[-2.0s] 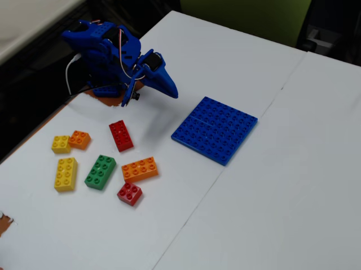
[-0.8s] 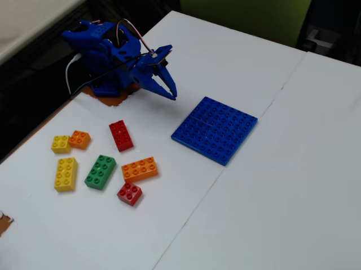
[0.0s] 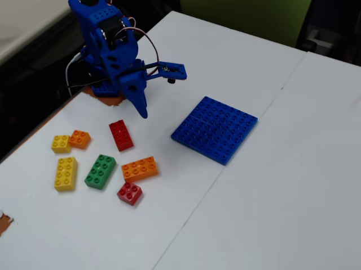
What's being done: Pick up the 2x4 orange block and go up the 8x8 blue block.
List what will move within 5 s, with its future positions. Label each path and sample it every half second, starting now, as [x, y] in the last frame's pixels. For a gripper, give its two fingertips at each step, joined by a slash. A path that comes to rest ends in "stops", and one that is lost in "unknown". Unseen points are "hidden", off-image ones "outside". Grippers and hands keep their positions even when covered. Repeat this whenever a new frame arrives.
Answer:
orange 2x4 block: [140, 169] [140, 169] [140, 169] [140, 169] [138, 164] [131, 137] [138, 107] [202, 63] [215, 89] [211, 105] [211, 103]
blue robot gripper: [146, 118]/[145, 114] [137, 151]/[134, 142] [138, 161]/[135, 150] [140, 170]/[136, 158] [139, 173]/[136, 159] [131, 146]/[131, 131] [137, 116]/[141, 100] [196, 72]/[208, 55] [211, 97]/[220, 82] [207, 112]/[216, 98] [207, 111]/[216, 96]

